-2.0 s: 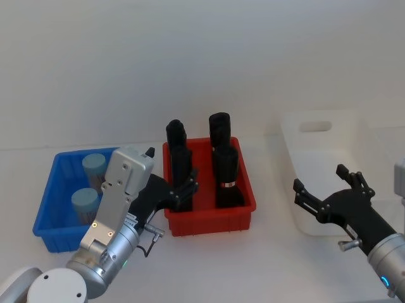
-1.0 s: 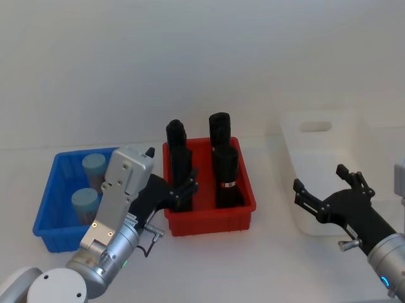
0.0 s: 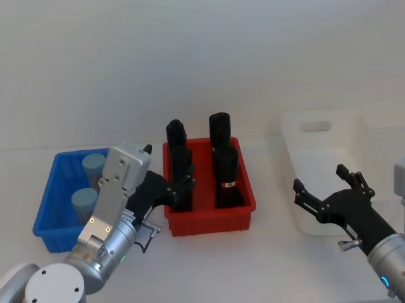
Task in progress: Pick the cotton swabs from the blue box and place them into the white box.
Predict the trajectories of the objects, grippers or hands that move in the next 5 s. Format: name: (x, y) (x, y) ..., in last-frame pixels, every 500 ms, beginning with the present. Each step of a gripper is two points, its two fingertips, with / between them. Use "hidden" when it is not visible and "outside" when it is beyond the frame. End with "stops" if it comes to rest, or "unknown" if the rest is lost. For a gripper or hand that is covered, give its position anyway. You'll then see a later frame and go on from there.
cotton swab jar with blue lid: (87, 208) hidden hidden hidden (87, 208) (87, 207) (86, 206) (89, 202) (110, 181) (130, 160) (153, 148)
left gripper: (149, 146)/(192, 167) (130, 143)/(174, 160) (105, 151)/(148, 163) (82, 164)/(124, 172) (65, 180)/(106, 185) (64, 186)/(101, 190) (66, 190)/(99, 192) (72, 188)/(102, 190) (95, 163)/(124, 169) (118, 138)/(145, 148) (143, 122)/(169, 137)

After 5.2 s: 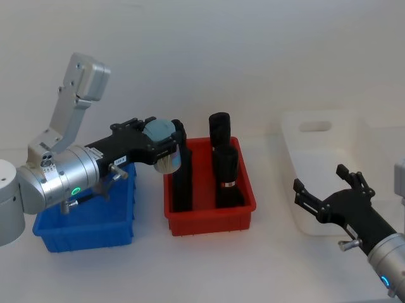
cotton swab jar with blue lid: (163, 146) (170, 145) (173, 145) (173, 145) (173, 145) (173, 145) (173, 145) (174, 146) (174, 150) (177, 152) (192, 149)
left gripper: (154, 119)/(179, 135) (162, 117)/(187, 133) (165, 116)/(190, 132) (165, 116)/(190, 132) (165, 116)/(190, 131) (165, 116)/(190, 131) (165, 116)/(190, 131) (164, 115)/(192, 132) (161, 115)/(193, 134) stops
right gripper: (297, 182)/(340, 167) (295, 181)/(338, 167) (268, 180)/(308, 158) (236, 182)/(275, 154) (205, 185)/(242, 150) (181, 184)/(215, 148) (165, 178)/(198, 145) (159, 171)/(191, 143) (158, 167)/(189, 145) (159, 163)/(190, 145) (175, 161)/(206, 141)

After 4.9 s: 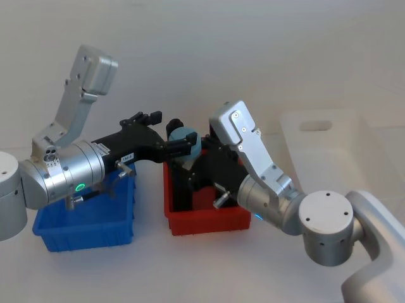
cotton swab jar with blue lid: (185, 150) (226, 141) (281, 133) (325, 135) (345, 147) (335, 159) (317, 170) (309, 177) stops
left gripper: (159, 115)/(195, 136) (159, 115)/(195, 136) (159, 115)/(195, 136) (159, 115)/(195, 136) (159, 114)/(195, 135) (159, 115)/(195, 135) (159, 115)/(195, 136) (158, 121)/(195, 143) (155, 133)/(194, 156) (153, 145)/(195, 167) (152, 148)/(195, 170)
right gripper: (168, 162)/(199, 143) (208, 152)/(242, 135) (260, 138)/(298, 130) (305, 137)/(342, 135) (326, 147)/(362, 146) (329, 148)/(367, 145) (328, 148)/(368, 141) (325, 151)/(365, 143) (314, 162)/(356, 152) (303, 174)/(346, 162) (298, 181)/(341, 166)

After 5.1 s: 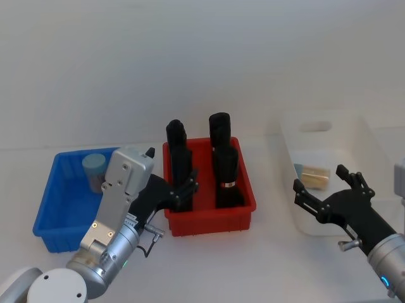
black roll of garbage bags: (227, 177) (227, 177) (227, 177) (227, 177) (227, 177) (227, 177) (227, 177) (227, 177) (229, 170) (239, 154) (265, 140)
right gripper: (297, 182)/(340, 167) (294, 180)/(337, 166) (288, 177)/(328, 162) (267, 170)/(304, 154) (246, 168)/(278, 149) (226, 172)/(255, 152) (216, 175)/(242, 157) (215, 172)/(236, 159) (219, 164)/(237, 153) (230, 148)/(249, 138) (256, 134)/(277, 125)

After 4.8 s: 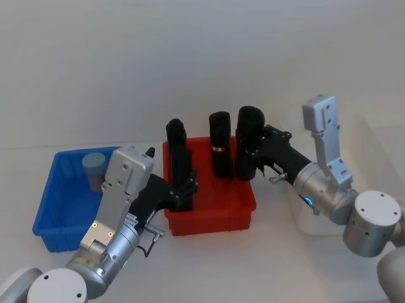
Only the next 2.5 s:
black roll of garbage bags: (248, 143) (290, 136) (326, 133) (342, 149) (346, 174) (349, 185)
right gripper: (239, 138)/(259, 128) (280, 128)/(304, 121) (316, 123)/(343, 118) (329, 129)/(359, 125) (328, 131)/(366, 126) (328, 132)/(370, 126)

